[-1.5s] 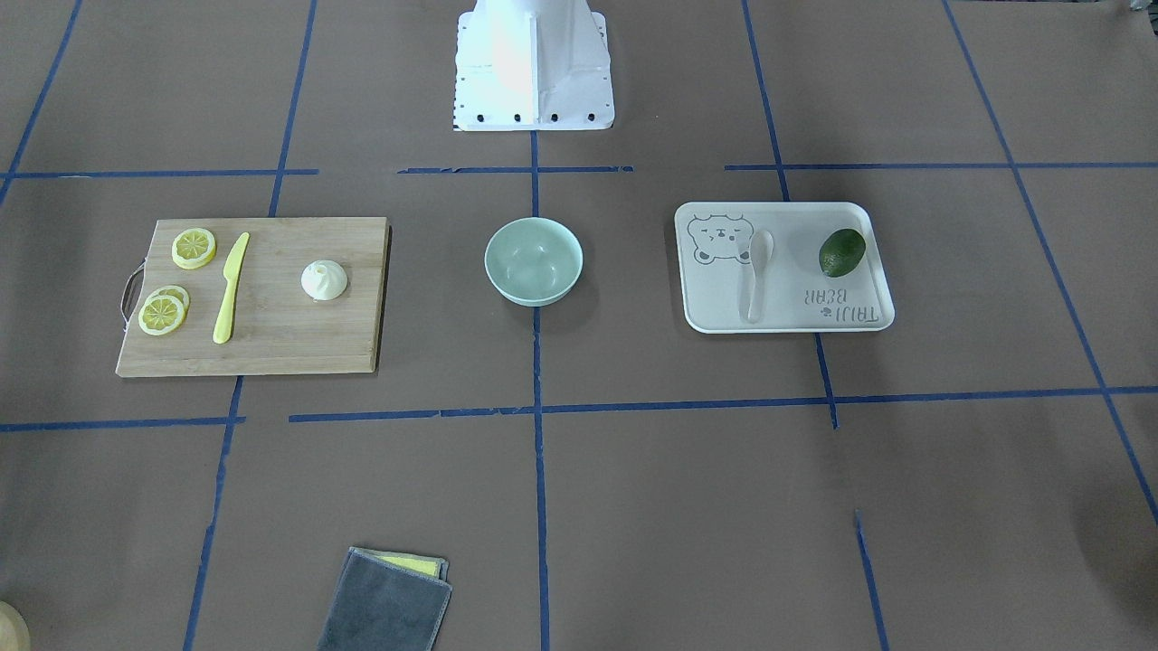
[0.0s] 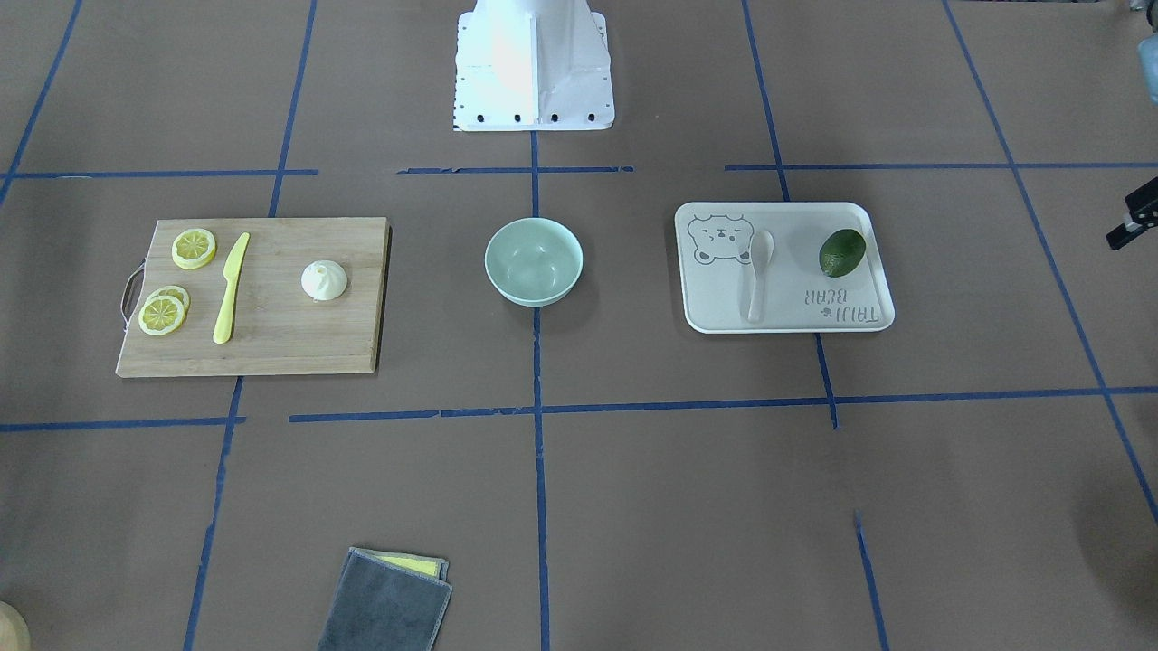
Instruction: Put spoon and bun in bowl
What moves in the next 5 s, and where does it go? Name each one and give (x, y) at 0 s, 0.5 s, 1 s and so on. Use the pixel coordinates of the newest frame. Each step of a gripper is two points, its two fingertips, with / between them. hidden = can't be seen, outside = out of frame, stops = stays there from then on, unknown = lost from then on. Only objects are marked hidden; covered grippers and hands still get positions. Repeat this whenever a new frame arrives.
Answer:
white spoon: (758, 271) (758, 271) (758, 271) (758, 271) (758, 271) (757, 271) (731, 268) (705, 265) (631, 272) (548, 281) (536, 282)
robot's left gripper: outside/(1110, 244) (967, 283)/(910, 253) (814, 294)/(757, 276) (779, 289)/(730, 277) (776, 290)/(730, 278) (770, 293)/(735, 284) (755, 291)/(745, 289) (711, 289)/(701, 286) (594, 292)/(583, 289) (541, 289)/(530, 285) (549, 289)/(516, 278)

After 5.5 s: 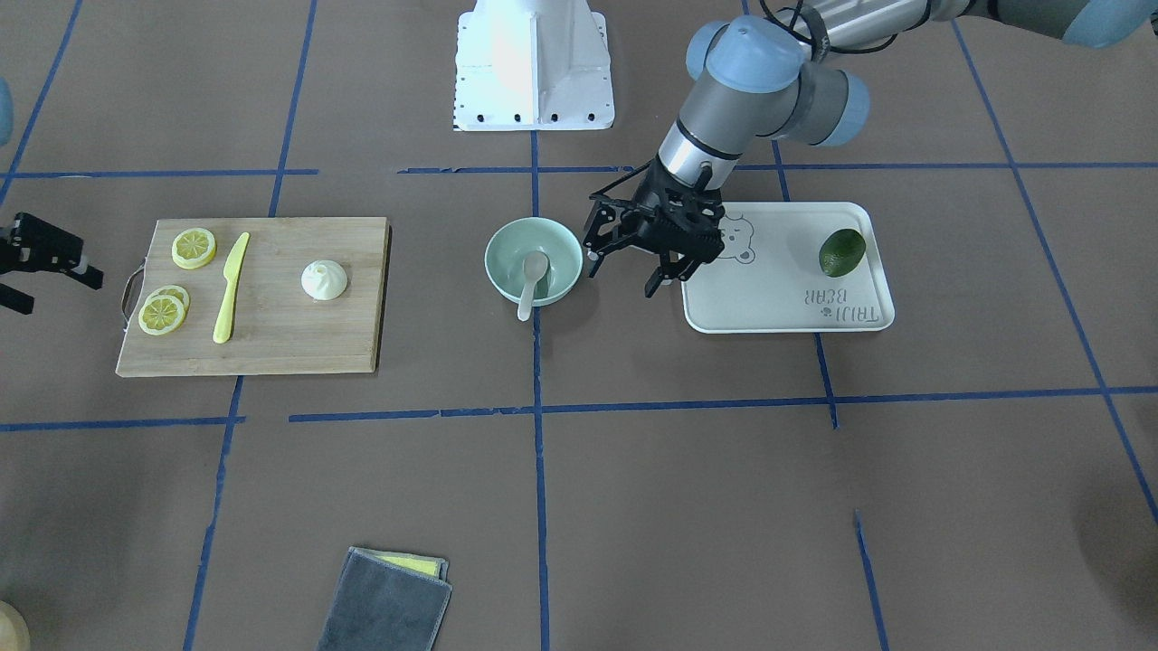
white bun: (324, 278) (324, 278) (324, 278) (325, 280) (327, 281) (331, 282) (384, 274) (453, 262) (525, 250) stops
robot's left gripper: (640, 295)/(587, 277) (717, 294)/(663, 274) (728, 297)/(672, 276) (730, 297)/(674, 277) (731, 298)/(675, 278) (730, 297)/(674, 277) (738, 294)/(681, 274) (776, 272)/(719, 251) (777, 271)/(720, 250) (777, 273)/(720, 252) (827, 283)/(768, 260)
robot's right gripper: (97, 283)/(32, 306) (302, 239)/(242, 254) (352, 247)/(294, 258) (343, 270)/(289, 278) (348, 277)/(299, 284) (351, 285)/(321, 290) (394, 277)/(375, 281) (511, 253)/(492, 256) (540, 256)/(514, 258) (551, 253)/(505, 257) (486, 267)/(428, 270)

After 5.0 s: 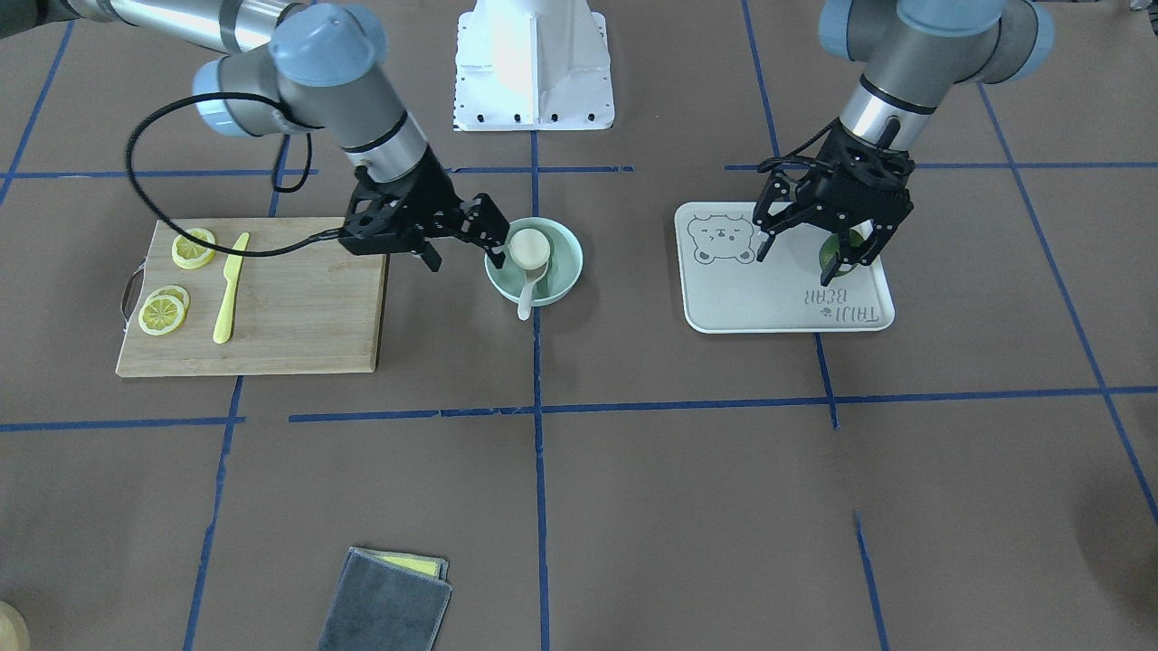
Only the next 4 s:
robot's left gripper: (818, 282)/(760, 259) (1010, 296)/(942, 270) outside outside outside outside outside stops
robot's right gripper: (500, 264)/(442, 268) (253, 306)/(187, 313) outside outside outside outside outside stops

